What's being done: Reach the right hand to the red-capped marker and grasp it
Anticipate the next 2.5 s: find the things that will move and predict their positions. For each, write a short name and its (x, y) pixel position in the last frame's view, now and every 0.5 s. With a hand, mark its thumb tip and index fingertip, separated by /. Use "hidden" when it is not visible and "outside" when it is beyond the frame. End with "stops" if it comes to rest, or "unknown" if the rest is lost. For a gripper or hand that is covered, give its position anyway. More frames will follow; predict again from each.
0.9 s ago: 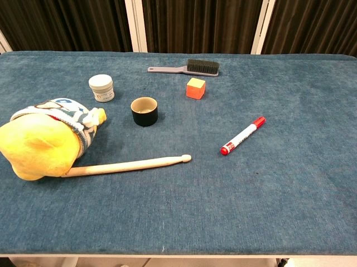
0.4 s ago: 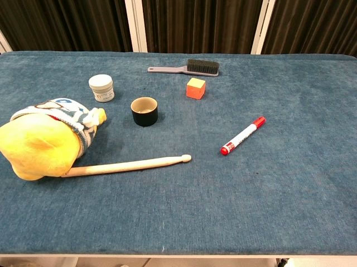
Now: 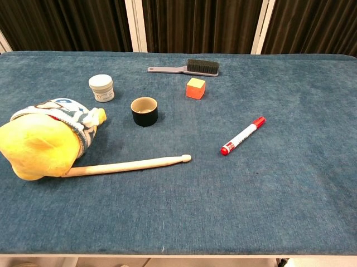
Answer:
red-capped white marker: (243, 135) (243, 135) (243, 135) (243, 135) (242, 134) (239, 129)
silver and black robot hand: outside (311, 114)/(286, 89) (268, 125)/(251, 111) (256, 136)/(248, 127) (246, 137)/(242, 131) (242, 133)/(237, 127)

